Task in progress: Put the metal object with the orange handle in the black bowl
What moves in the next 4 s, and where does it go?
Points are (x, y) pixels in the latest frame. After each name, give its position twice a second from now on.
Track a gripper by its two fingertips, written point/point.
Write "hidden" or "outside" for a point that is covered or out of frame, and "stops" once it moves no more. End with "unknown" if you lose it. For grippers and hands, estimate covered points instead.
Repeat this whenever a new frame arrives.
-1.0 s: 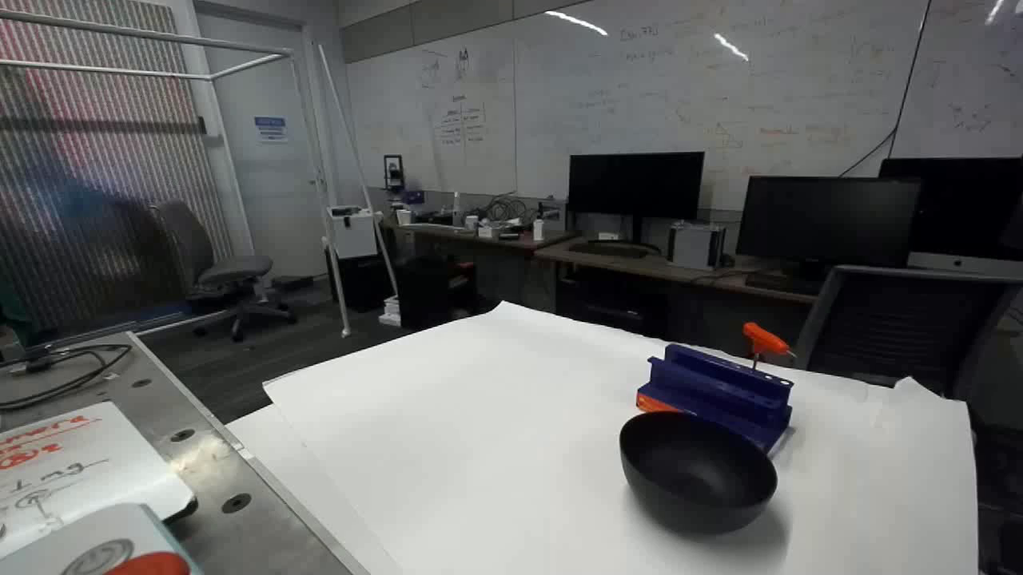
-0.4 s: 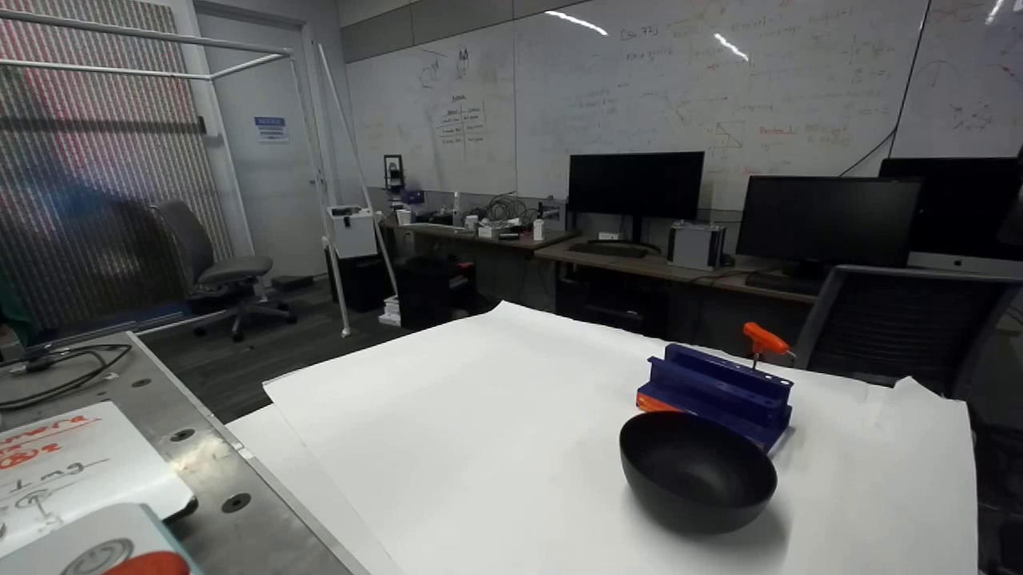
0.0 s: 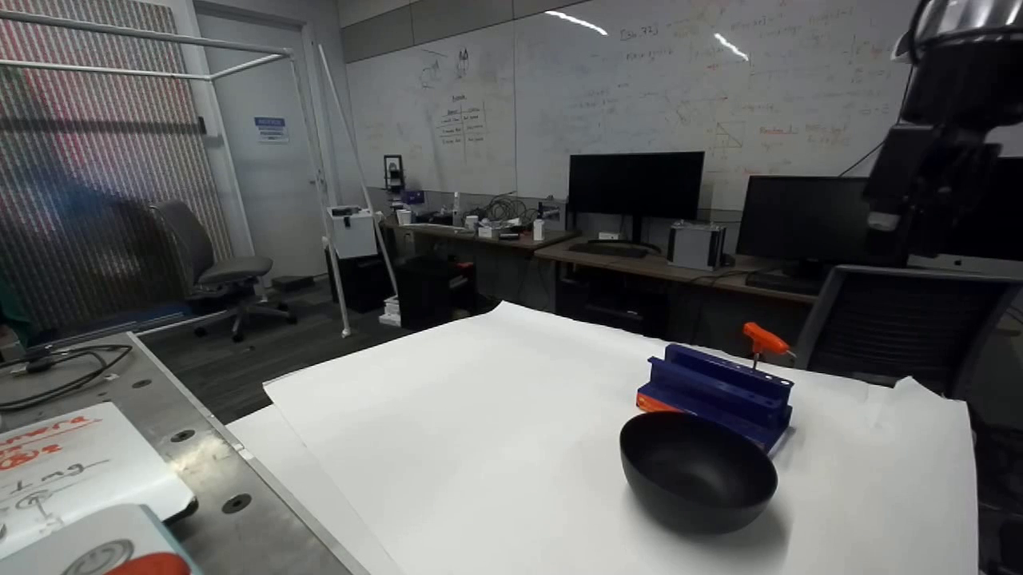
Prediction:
orange-handled metal hex key: (762, 356) (762, 356) (762, 356) (762, 356) (763, 356) (769, 328) (779, 254) (765, 262) (763, 360)
gripper: (919, 257)/(876, 259) (810, 264)/(763, 271) (787, 298)/(740, 305) (790, 329)/(742, 336) (775, 354)/(753, 358) (764, 336)/(755, 338) (774, 255)/(765, 254) (757, 268)/(748, 263) (760, 370)/(750, 365)

